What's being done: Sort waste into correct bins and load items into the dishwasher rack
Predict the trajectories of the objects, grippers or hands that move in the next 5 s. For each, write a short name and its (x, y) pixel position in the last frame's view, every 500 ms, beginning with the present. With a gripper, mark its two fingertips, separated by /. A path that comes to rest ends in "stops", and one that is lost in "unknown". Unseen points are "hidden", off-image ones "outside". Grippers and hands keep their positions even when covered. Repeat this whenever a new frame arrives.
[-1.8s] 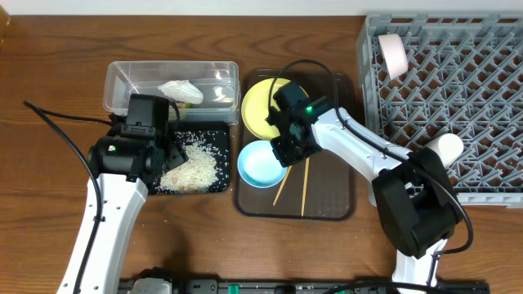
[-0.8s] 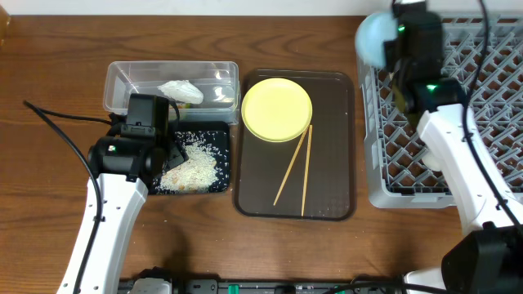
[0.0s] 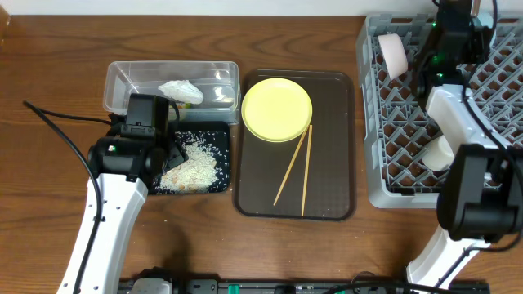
light blue bowl: (478, 29) (472, 38) (453, 45) (434, 53) hidden (427, 64) stops
yellow plate: (277, 109) (277, 109) (277, 109) (277, 109) (277, 109) (277, 109) (290, 95) (303, 81) (349, 77) (442, 88) (429, 98)
robot's right gripper: (492, 31)/(492, 31) (484, 39)/(484, 39) (461, 46)/(465, 45) (434, 69)/(452, 65) (386, 74)/(416, 66) (308, 96)/(329, 93) (305, 112)/(315, 112) (311, 104)/(311, 104) (413, 46)/(413, 46) (497, 77)/(497, 77) (480, 89)/(480, 89)

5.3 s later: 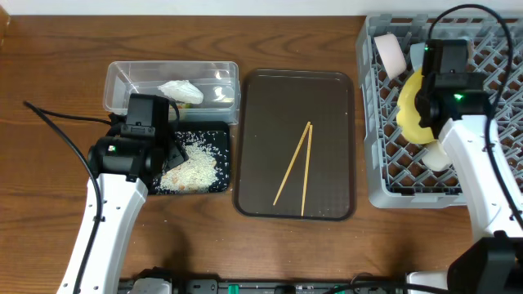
wooden chopstick: (306, 171) (306, 171) (306, 171) (309, 170) (319, 165) (333, 157) (361, 140) (389, 123) (388, 131) (386, 139) (386, 140)
wooden chopstick: (292, 163) (292, 163) (292, 163) (292, 163) (292, 163) (292, 163) (292, 163) (292, 163) (292, 163) (292, 163) (302, 159)
robot's right gripper: (453, 86)/(471, 84) (412, 78)/(446, 76) (315, 134)/(339, 131) (304, 163)/(324, 163) (317, 163)/(318, 163) (338, 140)/(338, 140) (396, 118)/(396, 118) (388, 115)/(388, 115) (376, 97)/(392, 96) (302, 122)/(321, 118) (287, 157)/(304, 157)

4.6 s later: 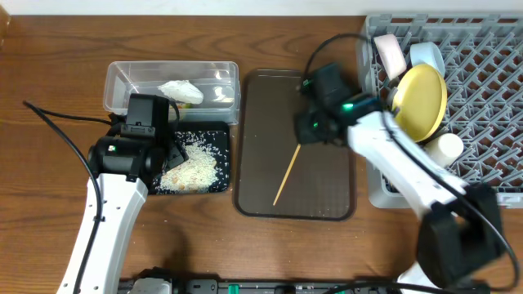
wooden chopstick: (292, 163) (305, 158) (318, 153) (379, 127) (388, 137) stops
robot's left gripper: (140, 168)/(170, 151) (140, 168)/(170, 151) (140, 168)/(170, 151) (140, 168)/(170, 151) (140, 168)/(170, 151) (150, 151)/(181, 137) (161, 178)/(194, 171) (148, 194)/(184, 188) (142, 199)/(178, 193) stops
robot's right gripper: (296, 134)/(314, 131) (290, 159)/(304, 159) (313, 150)/(313, 150) (388, 108)/(388, 108) (385, 112)/(389, 112) (378, 93)/(403, 90) (359, 113)/(399, 111) (367, 154)/(411, 148) (371, 194)/(414, 189) (374, 196)/(417, 192) (382, 162)/(431, 155)

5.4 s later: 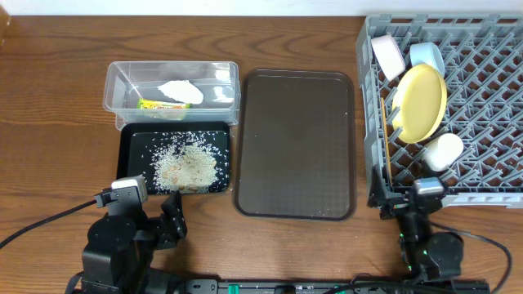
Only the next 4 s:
robot's left gripper: (142, 200)/(178, 194) (143, 200)/(178, 194) (143, 200)/(178, 194) (137, 200)/(172, 192) (139, 171)/(171, 164) (146, 169)/(178, 165) stops

